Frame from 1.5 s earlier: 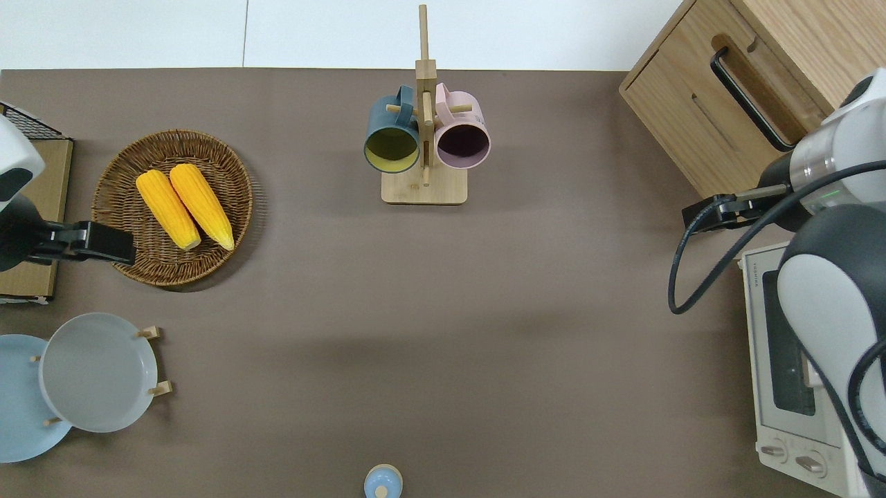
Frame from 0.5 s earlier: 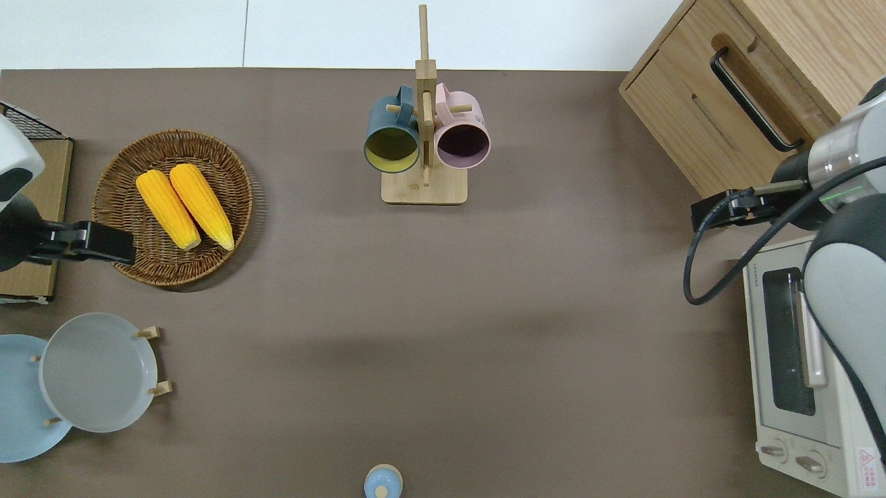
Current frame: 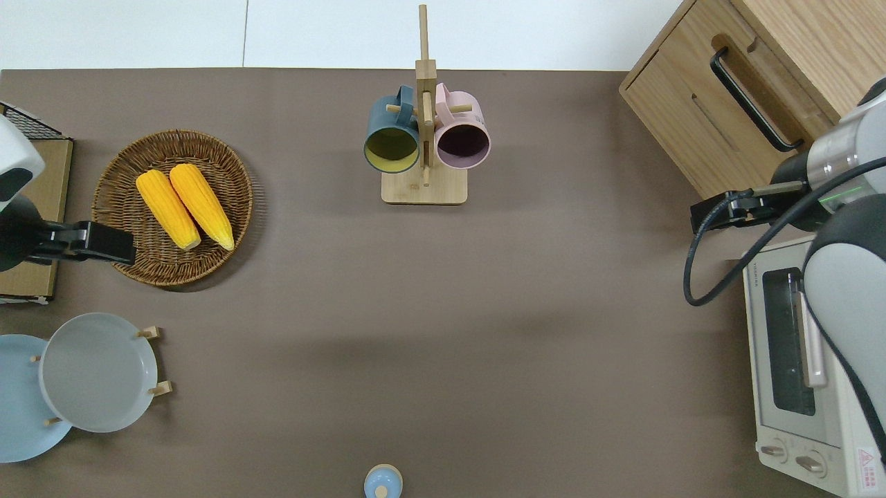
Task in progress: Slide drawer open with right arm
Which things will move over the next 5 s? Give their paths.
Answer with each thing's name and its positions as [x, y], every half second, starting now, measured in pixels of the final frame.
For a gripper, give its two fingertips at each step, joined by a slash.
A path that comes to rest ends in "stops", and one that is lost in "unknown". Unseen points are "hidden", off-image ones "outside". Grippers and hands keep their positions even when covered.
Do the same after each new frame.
robot's right gripper: [772, 218]/[702, 226] [782, 215]/[708, 227] [764, 207]/[683, 226] [751, 186]/[673, 213] [761, 148]/[694, 185] [742, 101]/[696, 143] [743, 82]/[706, 119] [758, 73]/[722, 108] [768, 66]/[736, 97] [759, 71]/[749, 81] [756, 72]/[748, 80]

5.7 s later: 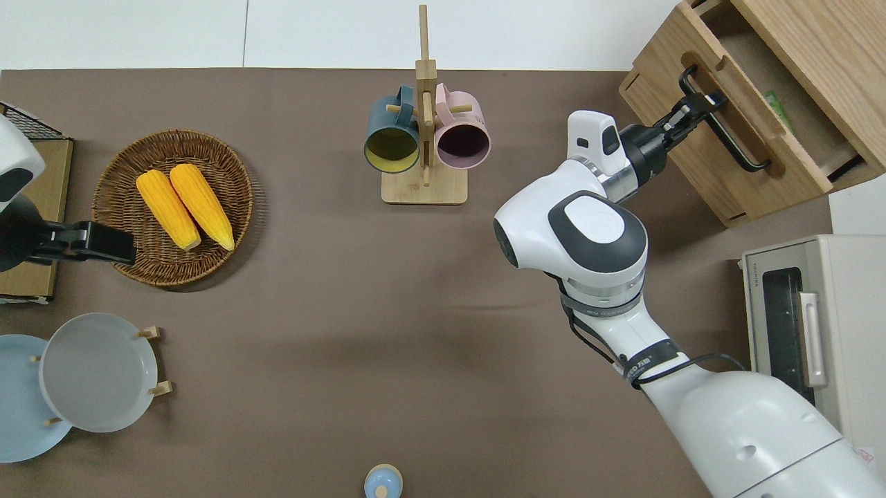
wooden drawer with black handle: [815, 64] [781, 86] [739, 117] [708, 139] [699, 148] stops
small green packet: [773, 113] [741, 137] [700, 164] [668, 186] [659, 195] stops
robot's right gripper: [727, 89]/[720, 98] [689, 115]/[683, 122] [646, 143]/[640, 150] [609, 169]/[605, 176] [602, 175]/[598, 181] [601, 168]/[589, 186] [598, 169]/[576, 192] [591, 190]/[562, 205] [549, 229]/[512, 241] [530, 253]/[481, 262] [561, 258]/[495, 265]

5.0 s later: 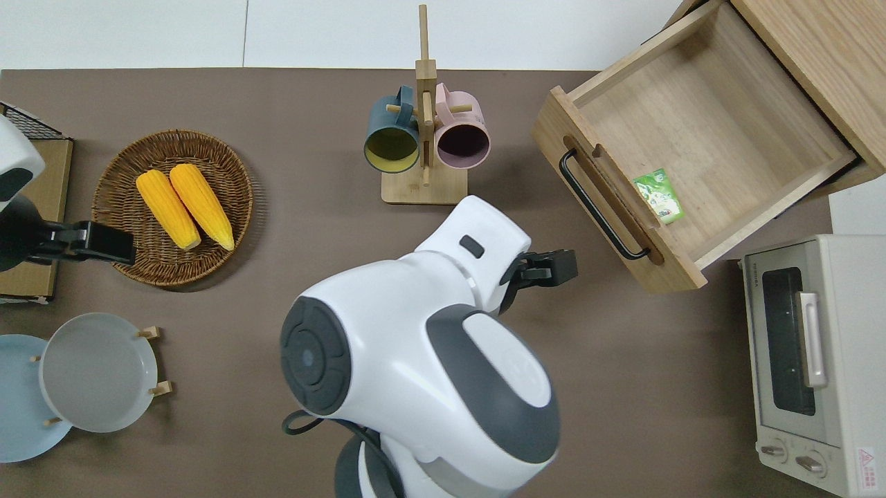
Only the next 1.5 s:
robot's right gripper: [561, 258]/[495, 265] [657, 248]/[574, 253] [783, 223]/[702, 232] [821, 225]/[748, 232]

